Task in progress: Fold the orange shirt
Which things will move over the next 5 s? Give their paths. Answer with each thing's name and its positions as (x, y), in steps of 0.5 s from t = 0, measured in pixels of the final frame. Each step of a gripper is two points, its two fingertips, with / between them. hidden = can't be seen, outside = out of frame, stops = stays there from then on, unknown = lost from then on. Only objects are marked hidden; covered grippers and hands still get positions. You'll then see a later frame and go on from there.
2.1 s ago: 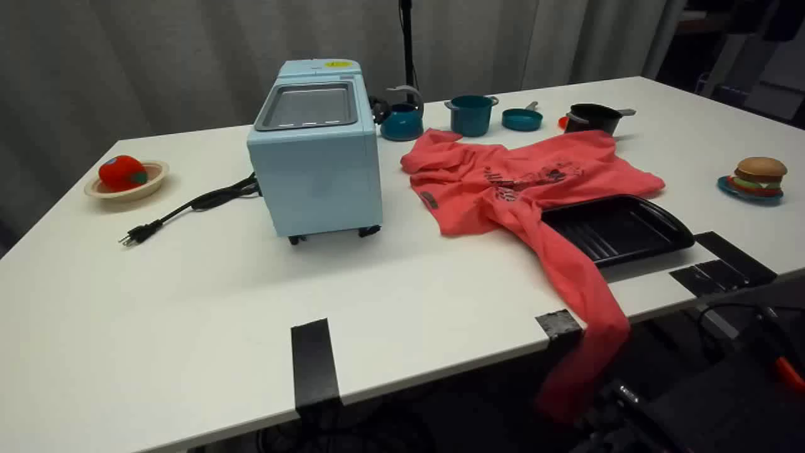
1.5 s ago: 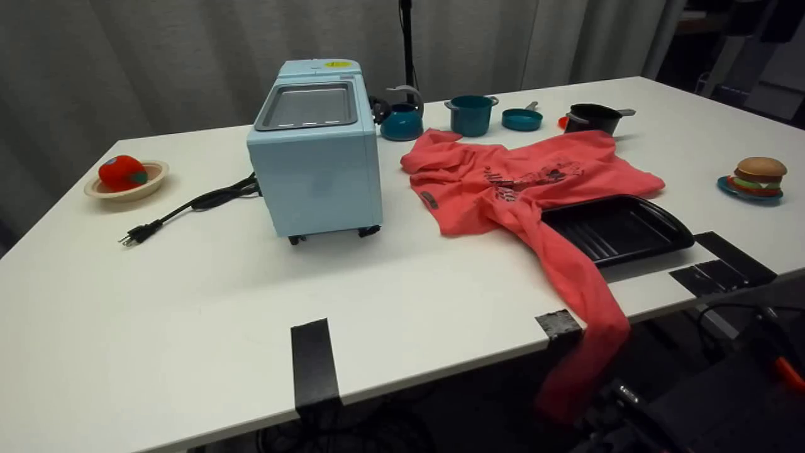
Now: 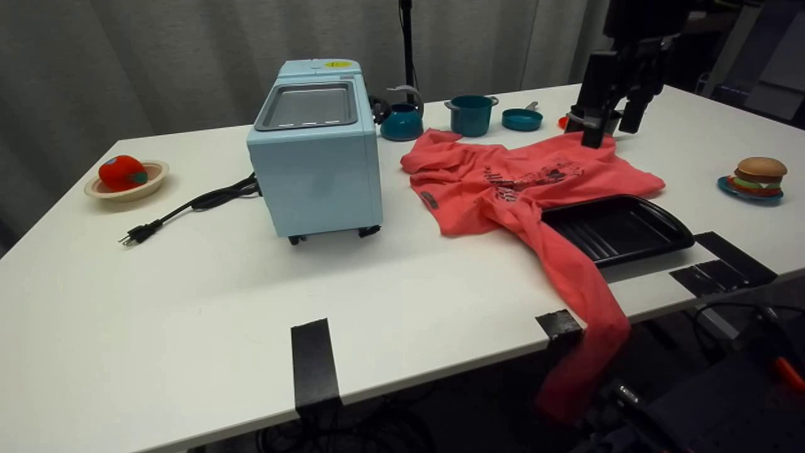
orange long-sleeved shirt: (536, 211) (536, 211) (536, 211) (536, 211) (535, 211) (532, 202) (529, 190) stops
gripper: (630, 130)/(596, 145) (613, 204)/(585, 226) (613, 259)/(591, 286) (603, 291)/(588, 313) (586, 293)/(583, 297) (565, 239)/(564, 240) (551, 117)/(549, 117) (556, 98)/(532, 102) (569, 131)/(531, 139) (579, 196)/(546, 211) (587, 236)/(559, 255)

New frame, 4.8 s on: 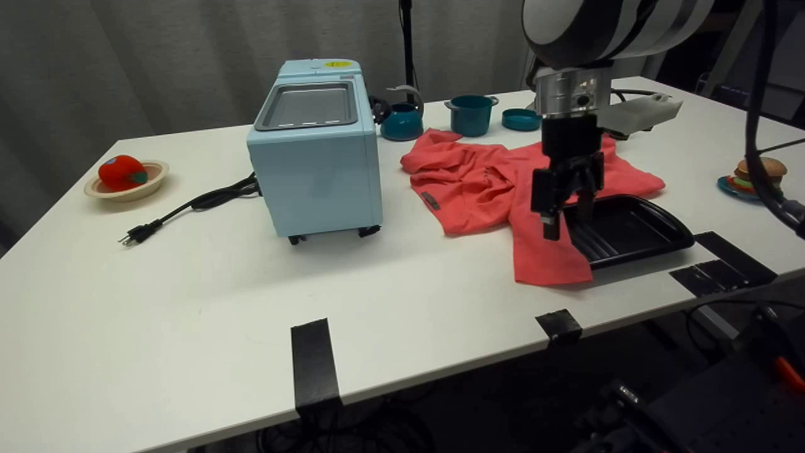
gripper: (584, 221)/(555, 239) (588, 255)/(564, 273) (573, 267)/(565, 274) (576, 263)/(568, 270) (598, 225)/(577, 246) (578, 219)/(556, 245) (546, 233)/(533, 266) (535, 250)/(529, 288) (535, 255)/(530, 290) (533, 262)/(530, 278) (528, 251)/(528, 254)

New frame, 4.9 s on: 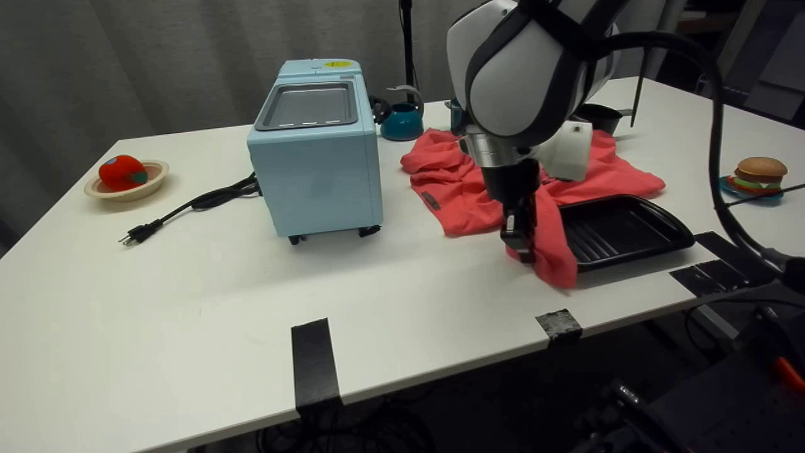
orange long-sleeved shirt: (523, 190) (520, 178) stops
gripper: (529, 259)/(529, 261) (526, 155)/(525, 157) (525, 89)/(523, 91) (551, 68)/(534, 79) (558, 64)/(531, 80) (558, 63)/(528, 81) (501, 65)/(468, 79) (459, 90)/(426, 101) (445, 117)/(414, 128) (446, 126)/(416, 137) (444, 137)/(422, 145)

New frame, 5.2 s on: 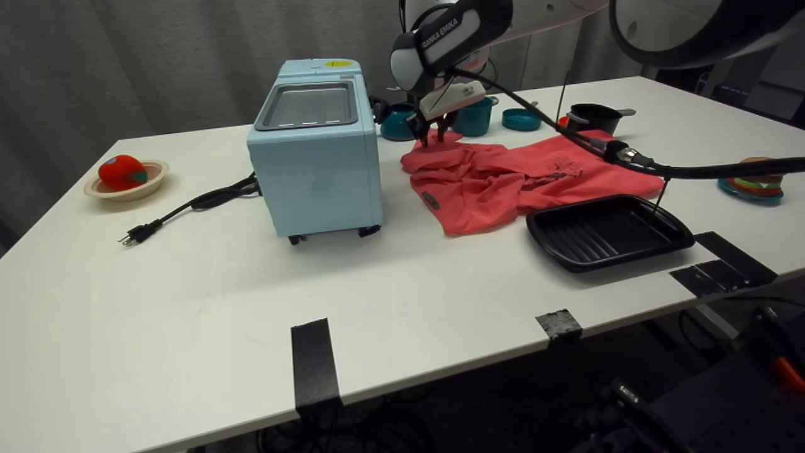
gripper: (440, 141)/(425, 147) (432, 146)/(432, 147) (429, 143)/(428, 143) (437, 99)/(436, 99) (474, 100)/(473, 100) (530, 139)/(529, 139) (577, 156)/(566, 162) (570, 109)/(538, 121) (579, 125)/(541, 133) (613, 140)/(573, 145) (627, 160)/(587, 165)

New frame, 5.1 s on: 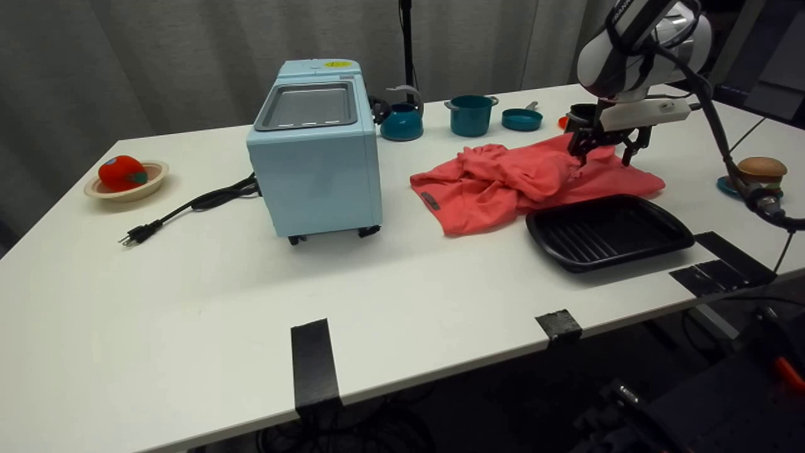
orange long-sleeved shirt: (528, 181) (526, 181) (522, 179) (518, 171) (495, 172) (485, 183) stops
gripper: (623, 165)/(584, 170) (601, 174)/(577, 177) (578, 151)/(573, 151) (552, 102)/(548, 103) (472, 97)/(467, 98) (442, 116)/(422, 121) (479, 90)/(442, 100) (529, 62)/(493, 79) (526, 70)/(488, 85) (504, 113)/(467, 124) (503, 136)/(469, 146)

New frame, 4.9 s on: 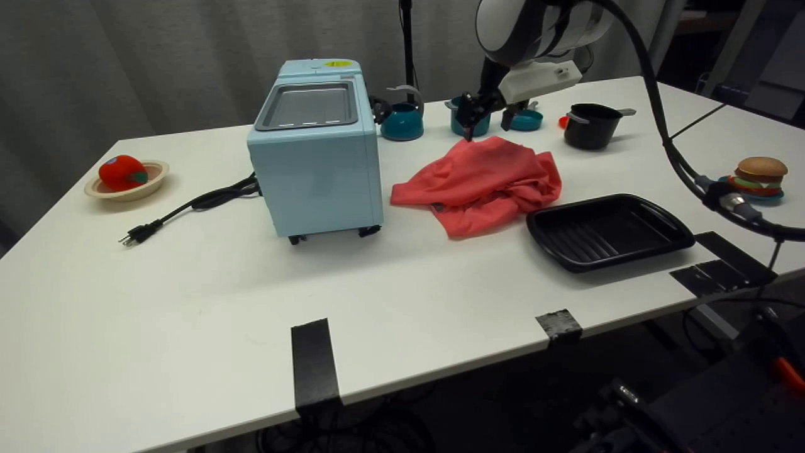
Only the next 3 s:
gripper: (502, 129)/(468, 139) (497, 152)/(473, 160) (494, 143)/(470, 151) (497, 148)/(483, 154) (499, 156)/(499, 157) (506, 186)/(506, 187) (517, 201)/(508, 210)

